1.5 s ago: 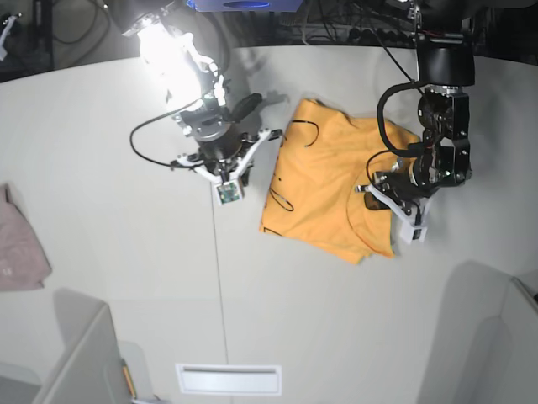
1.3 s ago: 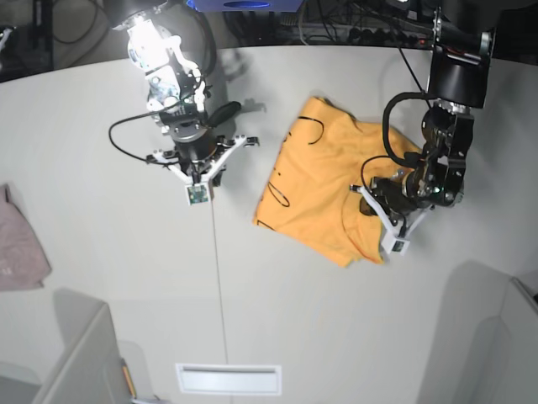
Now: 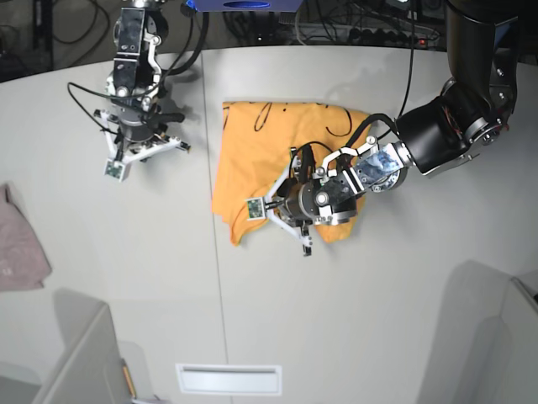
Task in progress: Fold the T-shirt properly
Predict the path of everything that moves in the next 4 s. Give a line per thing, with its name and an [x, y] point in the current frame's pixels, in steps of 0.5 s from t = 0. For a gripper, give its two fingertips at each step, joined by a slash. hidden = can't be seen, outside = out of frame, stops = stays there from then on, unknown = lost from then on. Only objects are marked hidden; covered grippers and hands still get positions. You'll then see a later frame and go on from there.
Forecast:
robot's left gripper: [281, 197]/[280, 191] [284, 199]/[283, 193] [290, 200]/[289, 195] [293, 211]/[289, 195] [281, 271]/[271, 230] [335, 270]/[324, 257] [336, 122]/[336, 122] [336, 4]/[336, 4] outside
robot's right gripper: [141, 162]/[141, 162] [141, 161]/[141, 161] [142, 161]/[142, 161] [149, 163]/[149, 163] [149, 163]/[149, 163] [145, 170]/[144, 170] [131, 103]/[131, 103] outside outside

